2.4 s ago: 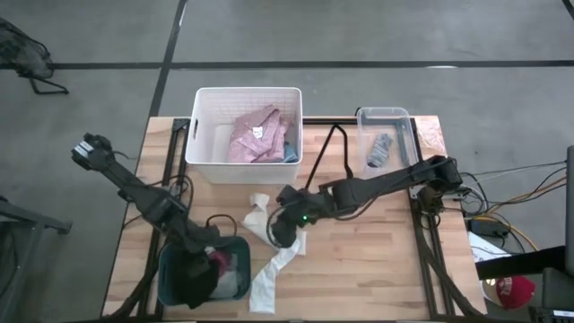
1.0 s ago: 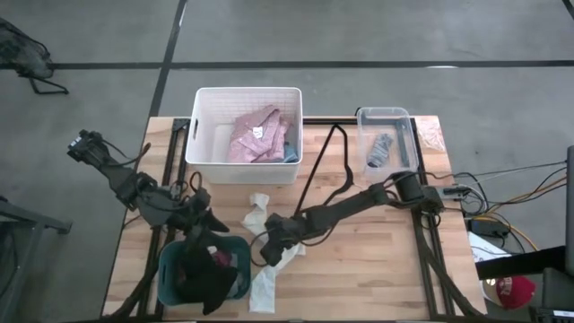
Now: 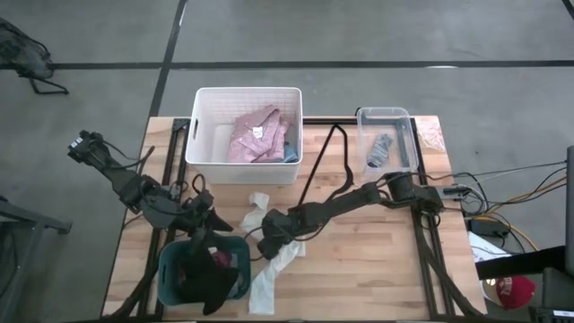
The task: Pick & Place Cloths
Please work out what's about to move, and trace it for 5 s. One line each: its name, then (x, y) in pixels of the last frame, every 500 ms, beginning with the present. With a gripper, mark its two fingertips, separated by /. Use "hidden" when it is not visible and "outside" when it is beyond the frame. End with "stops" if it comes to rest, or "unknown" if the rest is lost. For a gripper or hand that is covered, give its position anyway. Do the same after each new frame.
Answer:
white sock: (269, 228) (269, 220) (274, 210) (306, 187) (348, 151) (383, 131) (380, 154) stops
robot's left gripper: (229, 227)/(227, 237) (231, 221)/(230, 231) (232, 218)/(231, 229) (232, 216)/(232, 227) stops
robot's right gripper: (269, 245)/(273, 242) (268, 242)/(268, 242) (274, 216)/(274, 216) (308, 191)/(308, 191) (353, 140)/(353, 140) (394, 111)/(394, 111) (381, 132)/(391, 130) (317, 169)/(324, 162) (282, 236)/(286, 225) (283, 249)/(287, 240) (290, 252)/(290, 251)

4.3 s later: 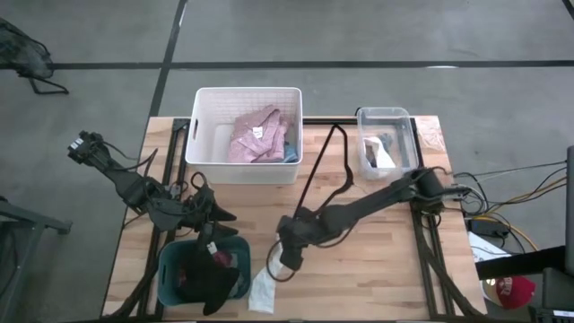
white sock: (271, 273) (273, 266) (274, 260) (276, 253) (305, 196) (337, 153) (375, 124) (377, 141) (379, 154) (378, 155) hidden
robot's left gripper: (233, 216)/(234, 226) (234, 216)/(234, 226) (234, 216)/(234, 226) (234, 216)/(234, 226) (234, 216)/(234, 226) (234, 216)/(234, 226) (234, 216)/(234, 226) (233, 215)/(234, 226) (234, 217)/(236, 228) (238, 205)/(239, 212) (217, 189)/(217, 189)
robot's right gripper: (283, 248)/(287, 237) (288, 253)/(291, 248) (288, 250)/(288, 250) (290, 235)/(290, 235) (312, 195)/(313, 195) (347, 146)/(347, 145) (392, 110)/(392, 110) (410, 116)/(410, 115) (393, 146)/(397, 146) (359, 148)/(367, 148) (327, 154)/(327, 154)

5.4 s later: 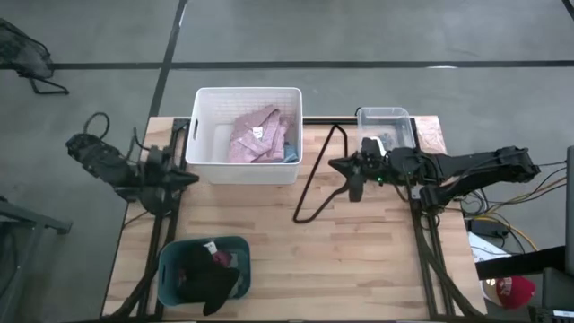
robot's left gripper: (204, 182)/(204, 183) (199, 196)/(198, 198) (204, 214)/(203, 215) (213, 222)/(212, 224) stops
robot's right gripper: (327, 164)/(327, 164) (327, 184)/(327, 184) (332, 207)/(332, 206) (341, 208)/(341, 208) (352, 201)/(352, 201) (356, 202)/(356, 202) (365, 207)/(365, 207) stops

